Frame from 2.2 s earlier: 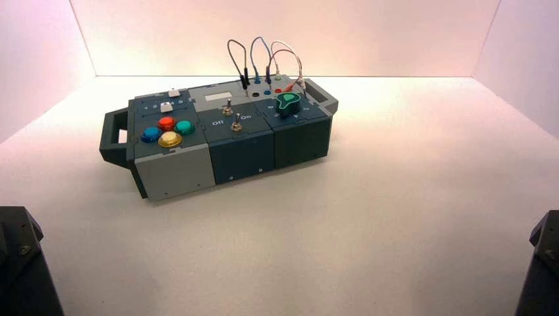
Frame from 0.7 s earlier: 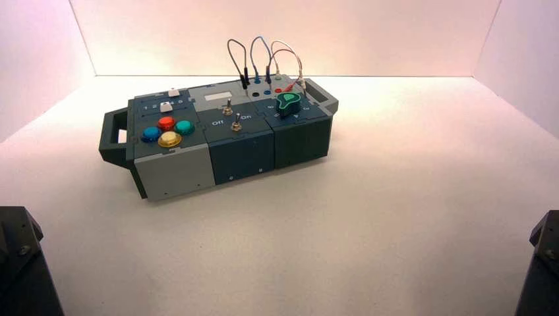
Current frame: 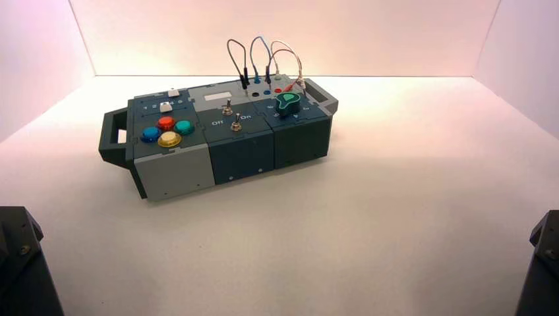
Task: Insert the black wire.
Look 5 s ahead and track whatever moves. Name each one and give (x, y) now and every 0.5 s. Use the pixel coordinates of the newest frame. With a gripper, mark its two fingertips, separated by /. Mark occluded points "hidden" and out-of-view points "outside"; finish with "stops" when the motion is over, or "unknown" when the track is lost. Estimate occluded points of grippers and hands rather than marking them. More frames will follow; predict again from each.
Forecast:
robot's right gripper: outside outside (305, 0)/outside (280, 22)/(310, 14) (261, 43)/(290, 35) (249, 52)/(277, 43) (238, 61)/(271, 48) (231, 67)/(264, 54) (225, 79)/(257, 65) (230, 81)/(251, 71) (239, 77)/(244, 74)

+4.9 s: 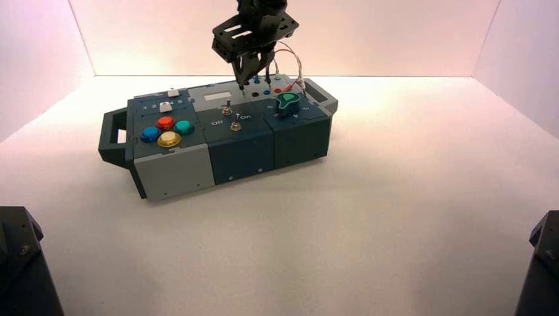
robot's right gripper: (238, 77)/(244, 74) (239, 77)/(244, 74) (249, 73)/(254, 70) (248, 68)/(253, 66) (255, 69)/(260, 67) (254, 70)/(259, 68) (253, 70)/(258, 69) (254, 73)/(259, 72) stops

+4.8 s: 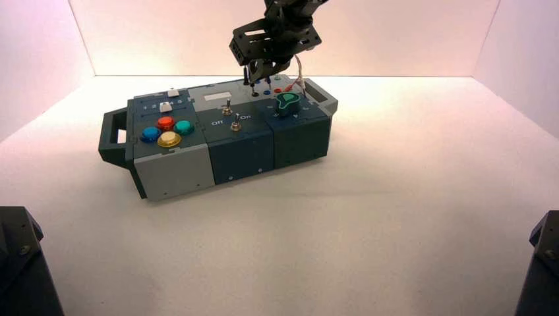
robot's right gripper: (251, 75)/(255, 73) (251, 75)/(256, 73) (253, 73)/(258, 72) (253, 73)/(257, 71) (254, 73)/(258, 72) (255, 78)/(260, 76) (254, 76)/(258, 74) (254, 75)/(258, 74) (254, 75)/(258, 74) (256, 83)/(260, 81) (262, 94)/(262, 94)

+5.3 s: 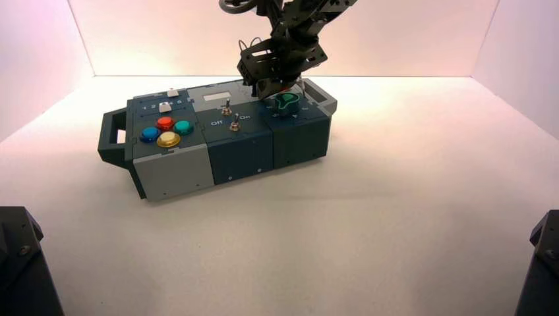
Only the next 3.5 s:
robot's right gripper: (262, 97)/(262, 97) (251, 94)/(275, 86) (243, 82)/(272, 74) (246, 77)/(262, 72) (251, 77)/(255, 76) (252, 80)/(256, 79) (239, 78)/(278, 67) (254, 53)/(293, 42)

